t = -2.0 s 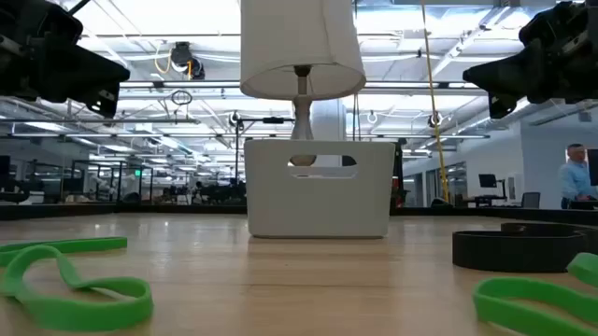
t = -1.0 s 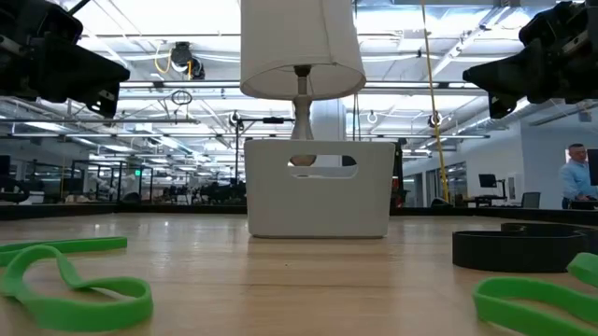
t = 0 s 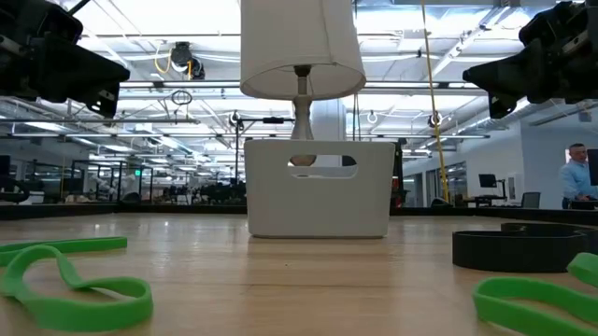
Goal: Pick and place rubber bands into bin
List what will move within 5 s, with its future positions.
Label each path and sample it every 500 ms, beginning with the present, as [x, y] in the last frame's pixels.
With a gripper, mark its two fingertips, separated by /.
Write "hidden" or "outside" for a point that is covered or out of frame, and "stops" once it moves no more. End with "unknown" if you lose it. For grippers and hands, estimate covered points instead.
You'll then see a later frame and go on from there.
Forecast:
robot's left gripper: [126, 75]/[121, 72] [127, 75]/[121, 71] [126, 75]/[121, 71] [126, 75]/[121, 72] [126, 75]/[121, 72] [126, 75]/[121, 71] [127, 75]/[121, 71] [127, 75]/[121, 72] [127, 75]/[121, 72] [132, 67]/[127, 63] [132, 61]/[127, 56]

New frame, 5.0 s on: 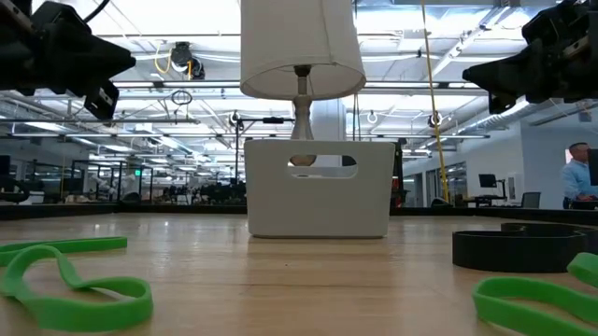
black rubber band: [533, 246] [533, 246] [533, 246] [533, 246] [533, 246] [533, 246] [533, 246] [531, 247] [529, 248] [530, 231] [527, 144]
robot's left gripper: [132, 61]/[127, 56] [126, 27]/[120, 21] [129, 31]/[128, 31] [128, 16]/[125, 13] [135, 38]/[132, 36] [135, 42]/[132, 40] [134, 32]/[132, 29] [134, 34]/[132, 31] stops
robot's right gripper: [465, 92]/[465, 92] [465, 92]/[465, 92] [466, 92]/[465, 92] [466, 72]/[466, 72] outside/[451, 0] [422, 20]/[404, 20] [476, 125]/[439, 119] [521, 222]/[468, 207] [535, 272]/[480, 249] [530, 265]/[526, 264] [452, 63]/[452, 63]

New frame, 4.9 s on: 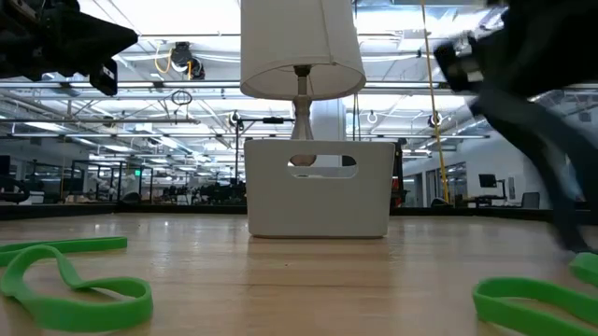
black rubber band: [546, 161] [451, 78] [377, 71] [320, 100] [321, 149] [320, 158] hidden hidden hidden hidden hidden
robot's left gripper: [135, 38]/[132, 35] [135, 38]/[132, 36] [135, 38]/[132, 35] [135, 38]/[132, 36] [135, 38]/[132, 36] [135, 38]/[132, 36] [135, 38]/[132, 36] [135, 40]/[133, 38] [135, 42]/[133, 39] [143, 52]/[142, 50] [155, 91]/[154, 91]
robot's right gripper: [474, 100]/[473, 100] [420, 41]/[420, 41] [366, 32]/[366, 32] [321, 65]/[321, 65] [320, 115]/[320, 115] [320, 110]/[319, 111] [324, 72]/[323, 77] [390, 10]/[389, 10] [431, 41]/[431, 41] [449, 58]/[449, 58] [450, 54]/[450, 54]

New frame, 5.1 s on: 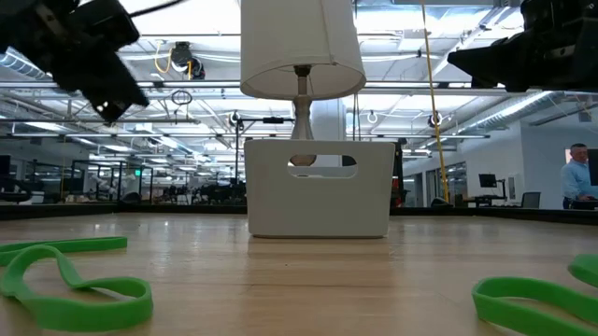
black rubber band: hidden hidden hidden hidden hidden [44, 94] [104, 108] [194, 93] [276, 129] hidden hidden
robot's left gripper: [144, 105]/[144, 105] outside outside outside outside [95, 39]/[94, 38] [136, 86]/[136, 86] [204, 38]/[204, 38] [299, 59]/[299, 59] [310, 132]/[310, 132] [309, 130]/[311, 130]

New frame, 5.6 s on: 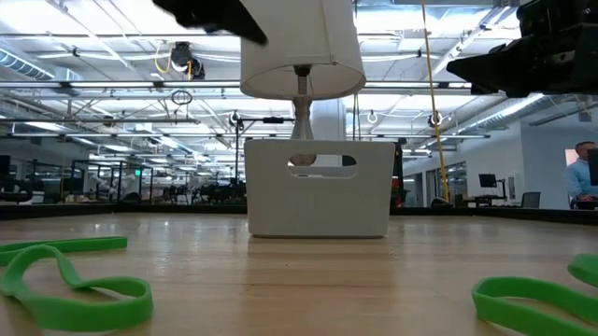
black rubber band: hidden hidden hidden hidden hidden hidden hidden hidden hidden [593, 97] [552, 99]
robot's left gripper: [261, 39]/[260, 39] [197, 31]/[197, 31] [171, 60]/[171, 60] [135, 34]/[135, 34] [136, 33]/[135, 33] [138, 34]/[134, 32] [138, 35]/[134, 33] [137, 38]/[134, 36] [137, 38]/[134, 36] [140, 45]/[137, 43] [140, 45]/[137, 44]
robot's right gripper: [449, 64]/[449, 64] [449, 63]/[449, 63] [449, 63]/[449, 63] [450, 68]/[450, 68] [516, 39]/[491, 52] outside outside outside outside [588, 103]/[588, 103] [515, 36]/[515, 37]

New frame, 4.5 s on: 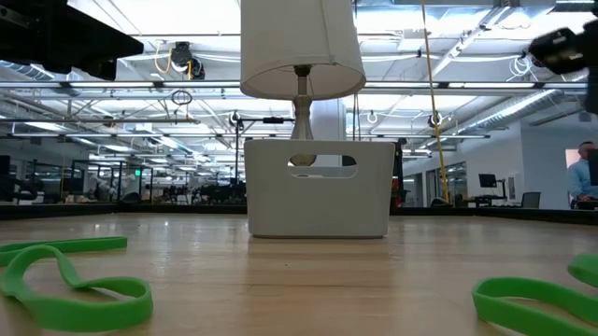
black rubber band: [593, 97] [552, 99] [511, 100] [430, 93] [347, 98] [326, 137] [318, 151] [326, 176] [333, 192] stops
robot's left gripper: [140, 45]/[137, 43] [140, 45]/[137, 44] [142, 47]/[138, 45] [143, 49]/[140, 47] [143, 50]/[140, 49] [144, 51]/[141, 50] [144, 51]/[141, 49] [144, 51]/[141, 49] [143, 54]/[140, 53] [143, 57]/[140, 56] [143, 59]/[140, 58]
robot's right gripper: [588, 103]/[588, 103] [515, 36]/[515, 37] [460, 63]/[460, 63] [375, 42]/[375, 42] [311, 67]/[311, 67] [307, 107]/[307, 107] [310, 113]/[307, 114] [325, 134]/[321, 137] [316, 53]/[308, 58] [368, 16]/[367, 16] [436, 40]/[436, 40]

